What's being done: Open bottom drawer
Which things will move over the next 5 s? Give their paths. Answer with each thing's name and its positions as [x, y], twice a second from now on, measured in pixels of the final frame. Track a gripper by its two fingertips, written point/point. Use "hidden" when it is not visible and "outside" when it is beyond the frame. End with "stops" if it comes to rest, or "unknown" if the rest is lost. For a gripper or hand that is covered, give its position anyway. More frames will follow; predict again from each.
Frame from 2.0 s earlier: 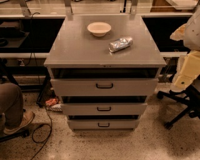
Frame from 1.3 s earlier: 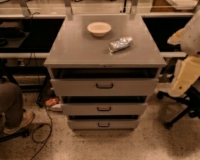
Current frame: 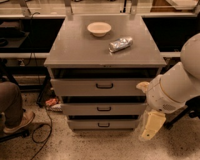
robot gripper with yellow fingers: [137, 87]/[142, 139] [137, 96]/[143, 143] [135, 104]/[139, 147] [131, 111]/[134, 150] [128, 118]/[128, 153] [129, 120]/[129, 154] [132, 124]/[132, 156] [130, 126]/[130, 155] [127, 123]/[127, 152] [123, 121]/[125, 148] [121, 121]/[124, 146]

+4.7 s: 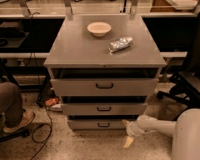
grey drawer with black handle: [103, 123] [103, 123] [103, 123] [103, 123] [103, 123] [103, 123] [103, 123] [103, 124] [103, 125] [103, 127] [103, 128]
robot gripper with yellow fingers: [122, 121]/[125, 147] [121, 120]/[123, 146] [120, 120]/[122, 145] [120, 119]/[122, 143] [120, 118]/[122, 143] [120, 117]/[121, 140] [120, 117]/[120, 137] [120, 119]/[119, 133] [120, 122]/[119, 132] [120, 124]/[120, 132] [120, 127]/[120, 135]

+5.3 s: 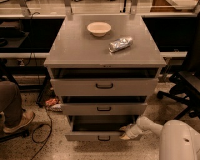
grey drawer with black handle: [103, 129] [103, 130] [103, 130] [103, 131] [103, 132] [104, 133] [104, 135] stops
robot gripper with yellow fingers: [120, 129]/[120, 137] [120, 130]/[120, 138] [120, 131]/[120, 140] [120, 133]/[120, 141] [120, 135]/[120, 143] [121, 137]/[120, 145] [122, 140]/[121, 149] [121, 141]/[121, 149] [122, 142]/[121, 151] [122, 142]/[121, 151] [121, 143]/[121, 153]

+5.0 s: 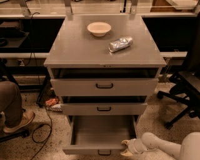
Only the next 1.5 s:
robot gripper with yellow fingers: [121, 143]/[121, 153] [123, 140]/[125, 159] [125, 134]/[128, 159] [127, 131]/[129, 159]

